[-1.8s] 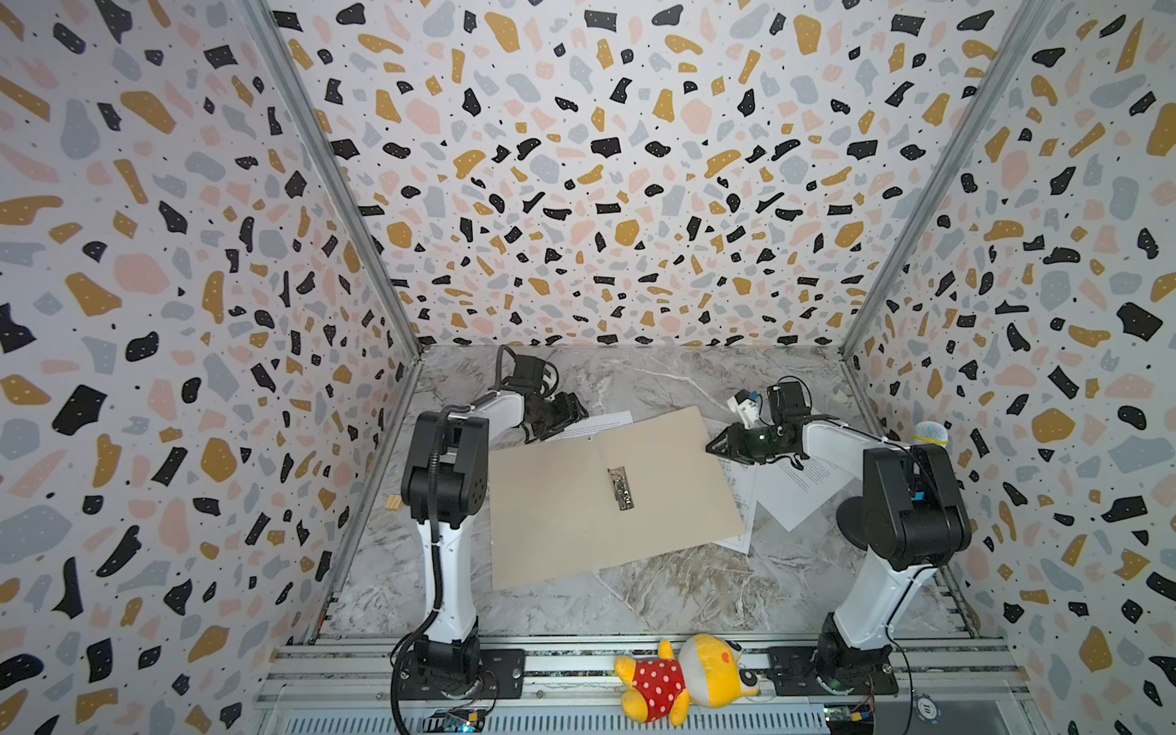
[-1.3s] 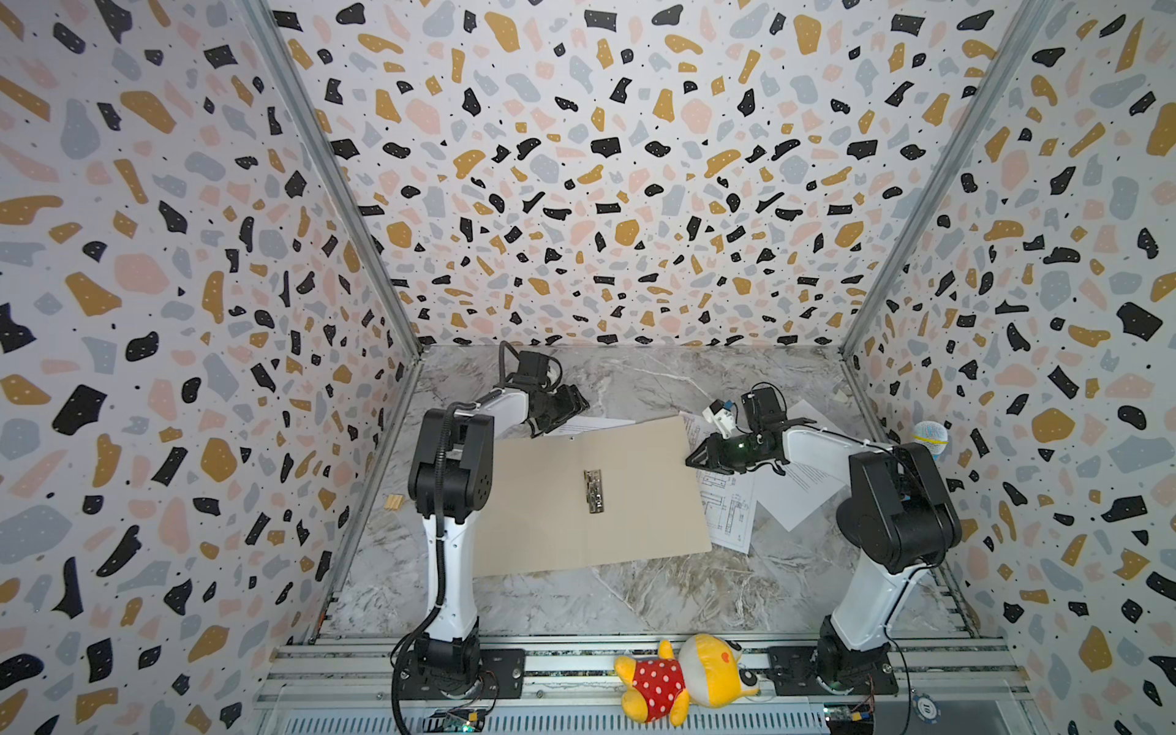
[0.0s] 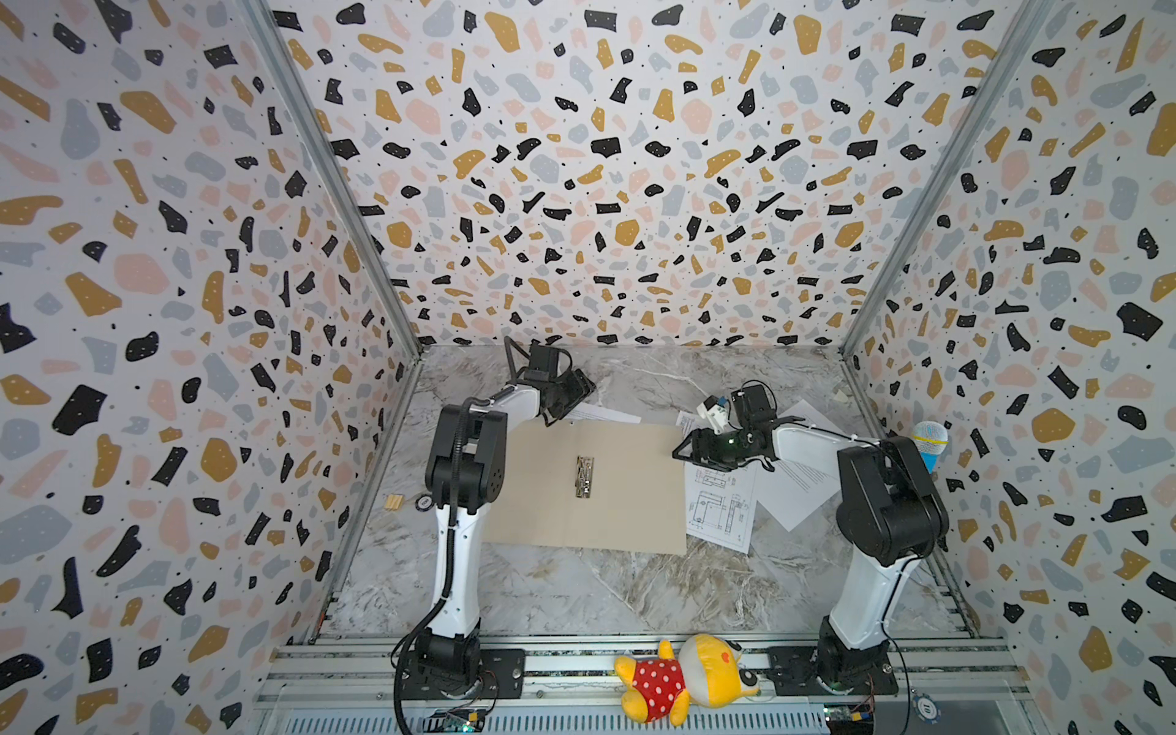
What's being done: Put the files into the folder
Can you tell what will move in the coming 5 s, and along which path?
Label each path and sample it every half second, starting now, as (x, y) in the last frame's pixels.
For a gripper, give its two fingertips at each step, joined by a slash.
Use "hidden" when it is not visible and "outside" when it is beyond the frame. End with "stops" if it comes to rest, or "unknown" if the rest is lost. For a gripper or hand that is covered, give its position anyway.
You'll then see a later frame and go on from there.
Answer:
robot's left gripper: (576, 400)/(594, 385) (576, 399)/(594, 384) (575, 397)/(595, 381) (575, 400)/(597, 385) (570, 409)/(594, 396) (569, 401)/(593, 388) (568, 393)/(591, 379) (539, 380)/(565, 370) (547, 392)/(572, 386) (553, 394)/(576, 391) (559, 396)/(582, 394)
robot's right gripper: (673, 455)/(692, 461) (650, 451)/(670, 455) (648, 463)/(668, 464) (648, 464)/(669, 464) (648, 464)/(669, 464) (648, 467)/(669, 465) (649, 468)/(671, 466) (643, 455)/(665, 456) (623, 419)/(643, 423) stops

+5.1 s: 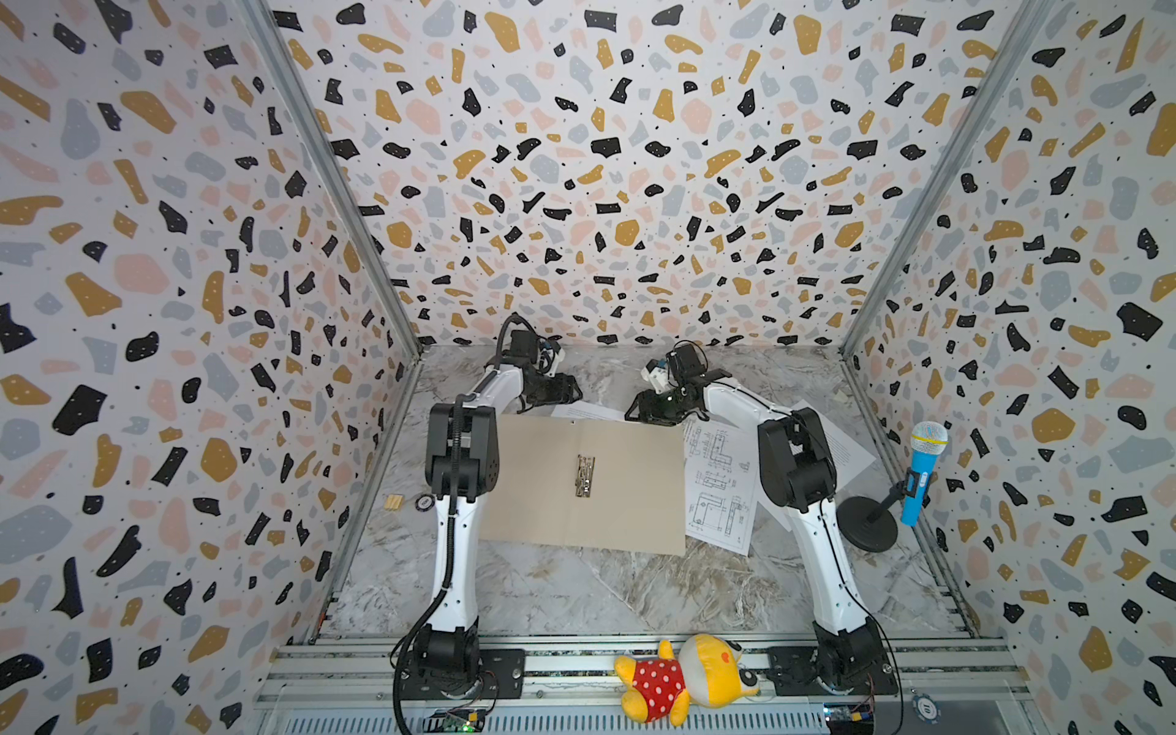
robot's right gripper: (624, 418)/(641, 421) (623, 417)/(638, 420) (619, 415)/(635, 420) (615, 413)/(631, 419) (611, 413)/(627, 420) (607, 414)/(622, 422) (606, 419)/(620, 424) stops

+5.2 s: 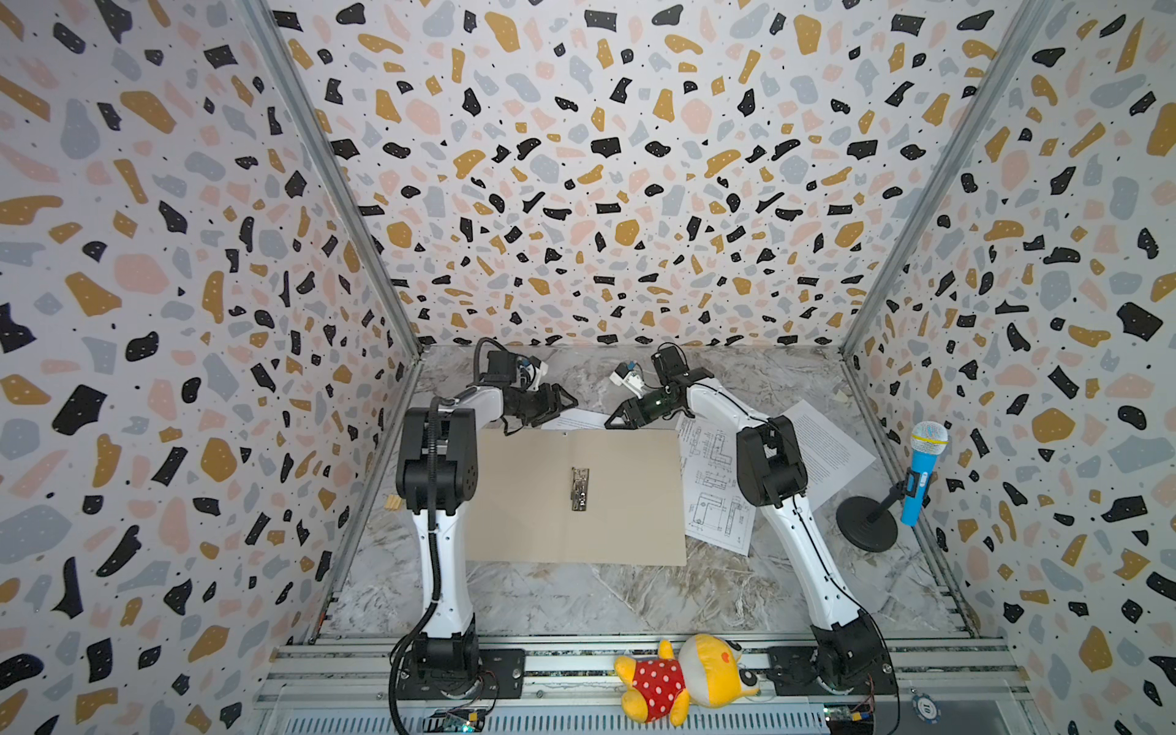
robot's left gripper: (559, 410)/(576, 402) (559, 410)/(576, 402) (559, 410)/(576, 402) (558, 402)/(574, 394) (546, 402)/(564, 393) (524, 421)/(549, 410) (514, 431)/(543, 421) (511, 451)/(542, 438) (522, 467)/(553, 450) (526, 434)/(553, 418) (526, 433)/(553, 419)
robot's right gripper: (604, 426)/(612, 423) (603, 425)/(609, 424) (604, 426)/(608, 425) (609, 410)/(611, 410) (614, 405)/(629, 405) (618, 415)/(636, 417) (627, 424)/(644, 426) (633, 414)/(653, 416) (609, 409)/(629, 399) (599, 424)/(615, 406) (607, 421)/(620, 405)

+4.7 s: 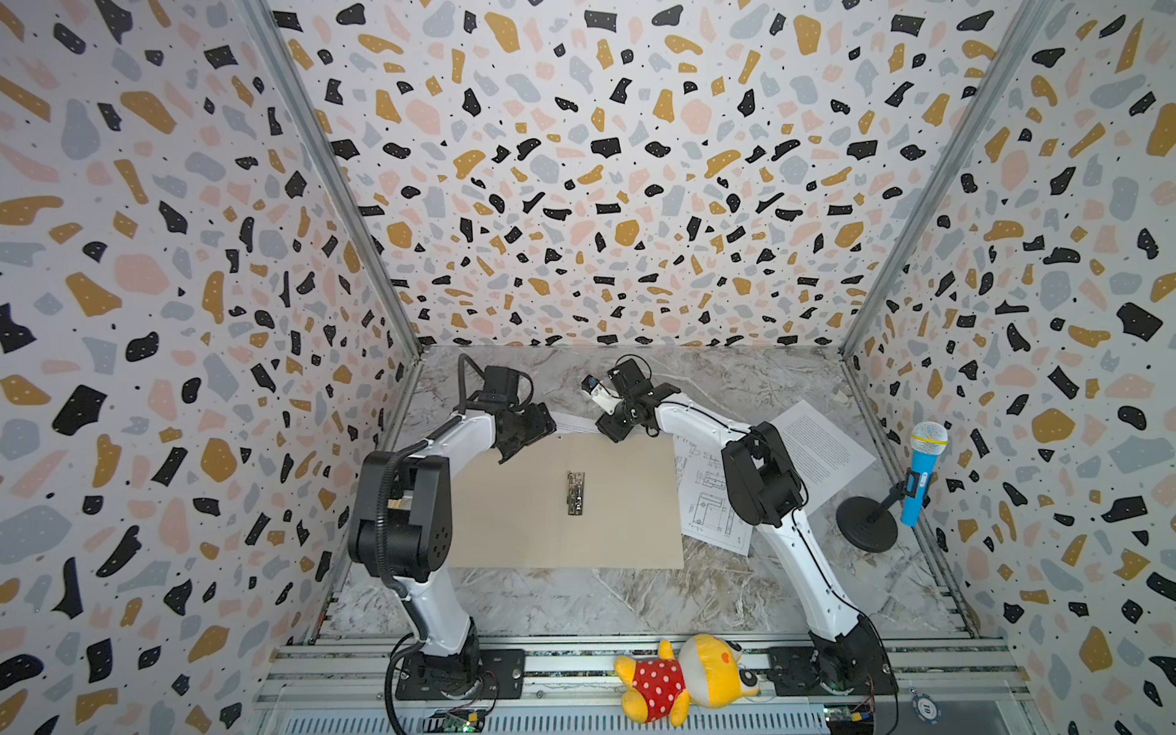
robot's left gripper: (526, 437)/(553, 422) (525, 435)/(552, 423) (524, 404)/(550, 399) (529, 415)/(552, 414) (538, 410)/(555, 409) stops
robot's right gripper: (601, 428)/(616, 410) (616, 416)/(629, 400) (617, 425)/(638, 407) (627, 426)/(650, 411) (631, 434)/(653, 427) stops

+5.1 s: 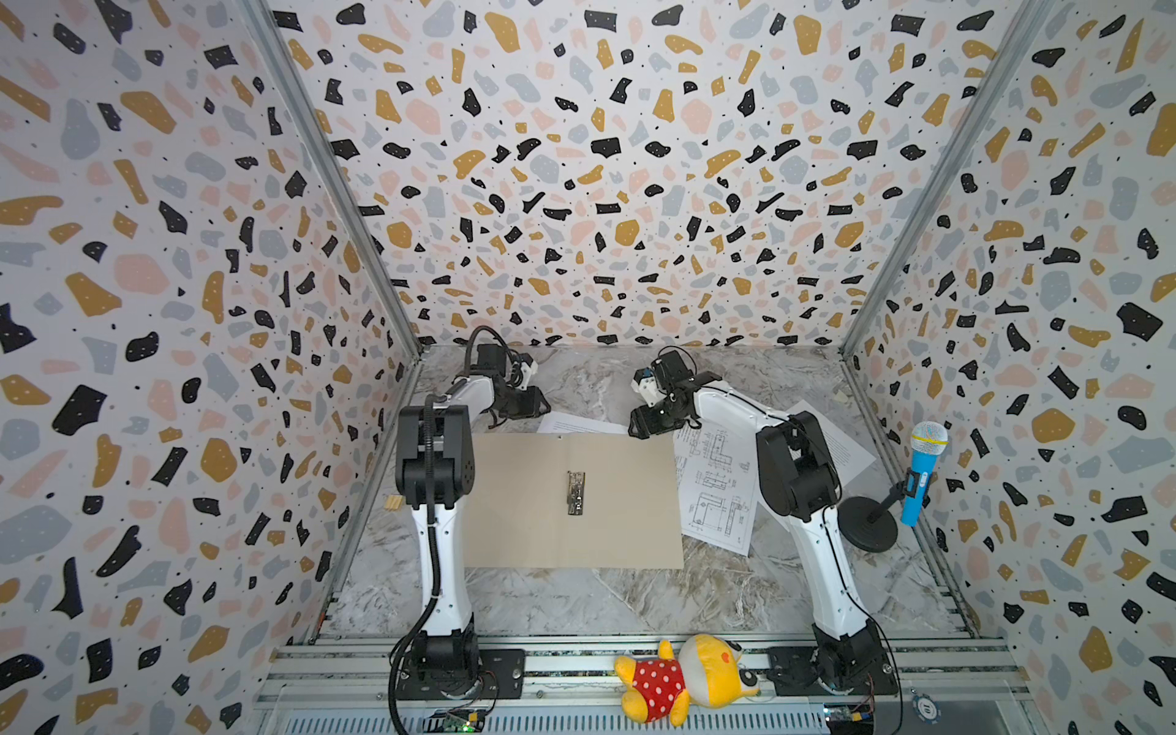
robot's left gripper: (537, 407)/(547, 406) (543, 409)/(553, 408) (546, 409)/(553, 409) (551, 410)/(558, 409) (551, 409)/(563, 408) (543, 406)/(561, 403) (520, 407)/(552, 399) (480, 450)/(520, 432) (499, 488)/(537, 468) (536, 484)/(570, 469) (555, 486)/(587, 473)
robot's right gripper: (629, 433)/(650, 427) (631, 432)/(651, 426) (631, 431)/(651, 425) (628, 429)/(648, 423) (627, 428)/(647, 422) (623, 428)/(643, 423) (630, 433)/(657, 427) (663, 439)/(692, 434) (670, 464)/(692, 465) (668, 472)/(688, 476) (665, 476)/(683, 481)

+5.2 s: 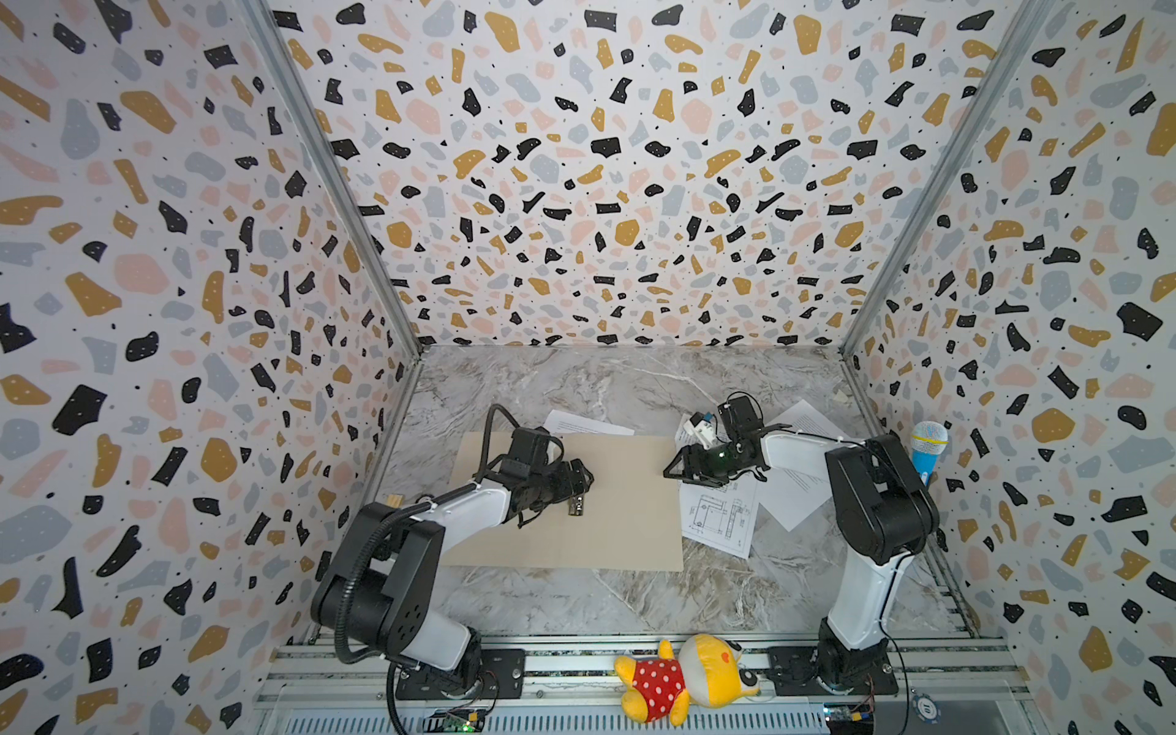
beige folder with metal clip: (562, 500) (562, 500) (564, 498) (575, 490) (627, 461) (633, 463) (621, 459) (600, 483) (579, 507) stops
white sheet with text: (573, 467) (573, 467) (575, 467) (584, 462) (633, 441) stops
robot's left gripper: (562, 488)/(592, 477) (569, 489)/(598, 478) (574, 486)/(603, 475) (577, 484)/(605, 472) (563, 450)/(594, 438) (556, 448)/(586, 437) (556, 444)/(587, 433) (555, 448)/(586, 437) (557, 459)/(587, 447) (567, 414)/(598, 403) (590, 400)/(622, 394)
robot's right gripper: (664, 474)/(682, 480) (661, 474)/(678, 481) (659, 473)/(673, 481) (666, 471)/(667, 471) (715, 438)/(715, 438) (723, 439)/(723, 440) (706, 419)/(706, 419) (675, 469)/(676, 469) (671, 479)/(678, 483) (682, 440)/(709, 449) (674, 428)/(698, 438)

